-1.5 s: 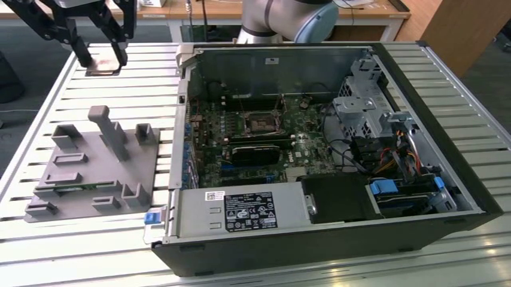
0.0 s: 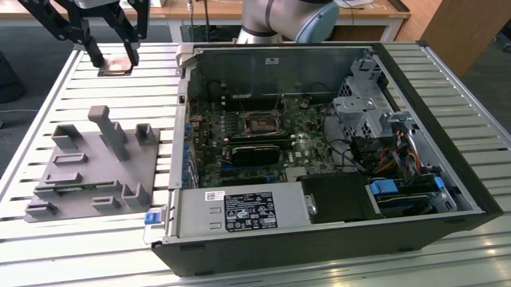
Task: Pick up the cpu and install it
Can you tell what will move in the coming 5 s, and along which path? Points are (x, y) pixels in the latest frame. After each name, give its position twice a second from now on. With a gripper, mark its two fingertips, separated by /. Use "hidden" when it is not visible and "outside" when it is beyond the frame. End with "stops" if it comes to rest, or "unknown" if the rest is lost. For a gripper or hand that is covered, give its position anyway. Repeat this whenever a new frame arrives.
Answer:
square silver CPU: (116, 65) (120, 65) (124, 65) (128, 65) (131, 65) (135, 65) (139, 65) (143, 64) (148, 64) (153, 64) (159, 64)
gripper: (136, 75)/(106, 77) (140, 75)/(109, 77) (143, 75)/(113, 77) (147, 75)/(116, 77) (151, 75)/(120, 77) (154, 75)/(124, 77) (158, 75)/(127, 77) (162, 75)/(132, 77) (167, 75)/(137, 77) (171, 75)/(142, 77) (177, 75)/(148, 76)

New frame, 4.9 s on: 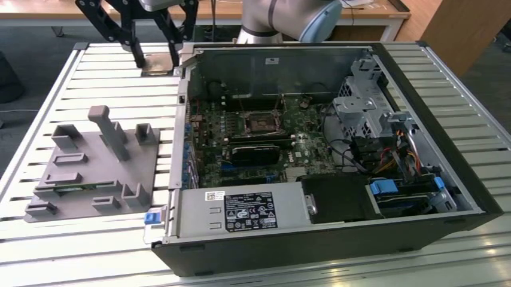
square silver CPU: (157, 64) (167, 64) (176, 64) (185, 64) (194, 64) (201, 64) (207, 64) (213, 64) (219, 64) (225, 64) (231, 64)
gripper: (176, 75)/(146, 76) (185, 75)/(155, 76) (196, 74)/(168, 76) (205, 73)/(177, 75) (212, 73)/(183, 75) (217, 73)/(189, 75) (223, 73)/(195, 75) (229, 73)/(201, 75) (234, 73)/(207, 75) (240, 73)/(212, 75) (245, 72)/(218, 75)

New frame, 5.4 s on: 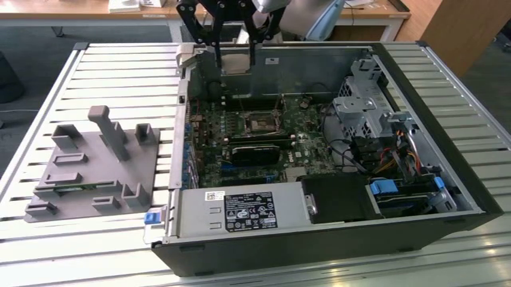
square silver CPU: (236, 64) (244, 63) (252, 63) (260, 61) (267, 60) (273, 60) (275, 61) (275, 62) stops
gripper: (250, 72)/(223, 74) (257, 72)/(230, 74) (265, 70)/(239, 72) (273, 68)/(247, 71) (278, 66)/(252, 69) (286, 66)/(260, 69) (287, 68)/(261, 69) (287, 70)/(262, 70) stops

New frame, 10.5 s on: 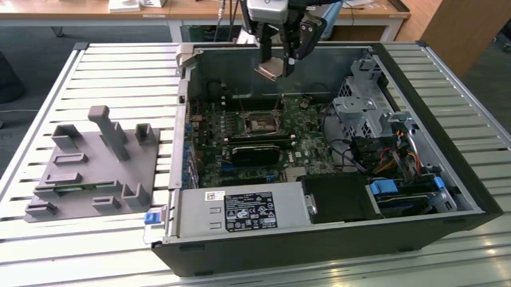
square silver CPU: (272, 69) (272, 70) (271, 72) (271, 75) (270, 77) (270, 78) (269, 78) (268, 78) (268, 82) stops
gripper: (286, 82)/(267, 71) (286, 84)/(267, 72) (285, 87)/(268, 74) (283, 90)/(269, 76) (282, 93)/(269, 79) (281, 96)/(270, 81) (279, 96)/(270, 81) (278, 95)/(270, 79) (277, 99)/(271, 83) stops

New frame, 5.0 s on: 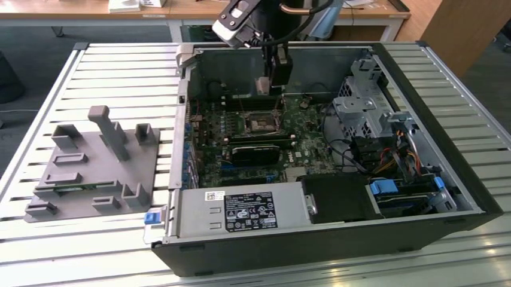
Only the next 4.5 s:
square silver CPU: (267, 84) (266, 86) (265, 88) (263, 90) (262, 92) (262, 94) (262, 96) (261, 98) stops
gripper: (274, 101)/(270, 85) (272, 101)/(268, 85) (271, 103)/(267, 88) (269, 105)/(266, 90) (268, 108)/(266, 93) (268, 111)/(265, 96) (268, 114)/(265, 99) stops

